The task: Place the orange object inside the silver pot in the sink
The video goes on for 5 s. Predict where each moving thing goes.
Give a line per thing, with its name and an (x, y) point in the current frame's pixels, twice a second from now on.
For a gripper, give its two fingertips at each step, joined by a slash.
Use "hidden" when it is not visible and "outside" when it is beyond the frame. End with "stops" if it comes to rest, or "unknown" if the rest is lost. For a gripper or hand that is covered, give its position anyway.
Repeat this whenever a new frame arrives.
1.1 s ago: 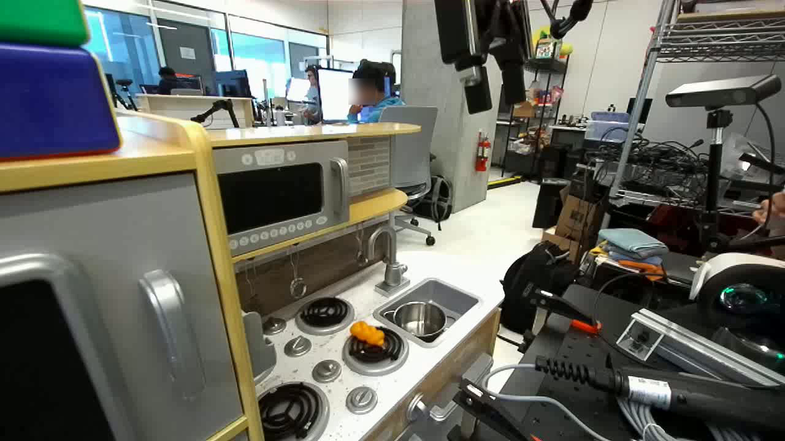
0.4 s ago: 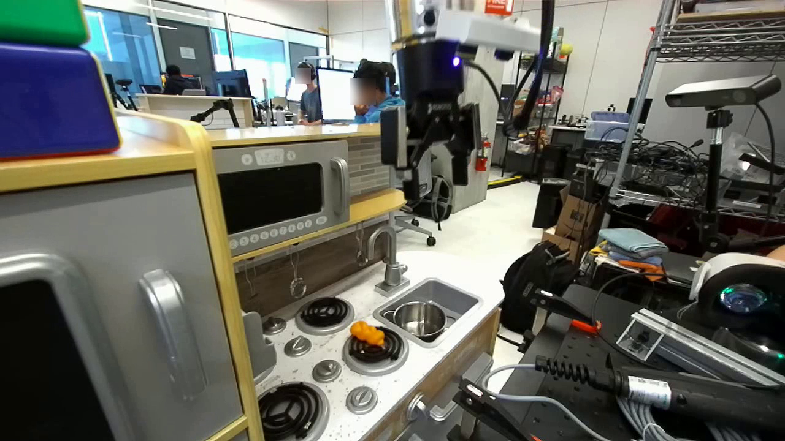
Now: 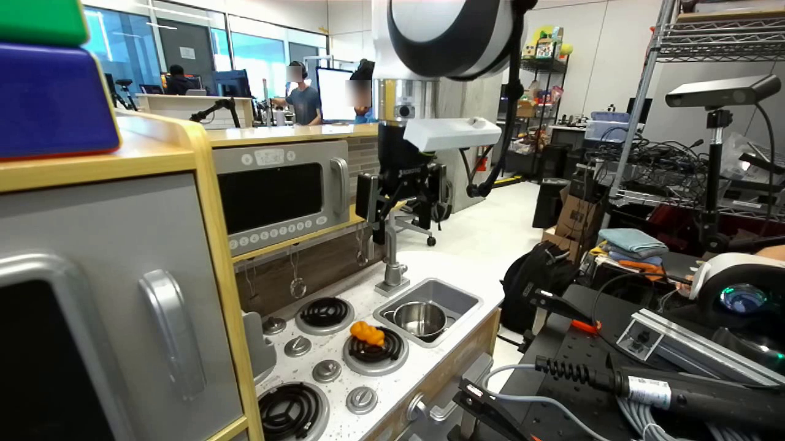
orange toy: (367, 333) (367, 333) (367, 333) (367, 333) (367, 333) (367, 333) (363, 335) (368, 331) (388, 319) (407, 307) (413, 310)
gripper: (423, 228)/(382, 242) (417, 228)/(376, 241) (411, 242)/(374, 262) (410, 281)/(383, 310) (383, 307)/(349, 327) (381, 316)/(344, 328) (371, 333)/(341, 342) (367, 324)/(350, 327) (402, 303)/(386, 304) (426, 298)/(410, 298) (420, 311)/(404, 310)

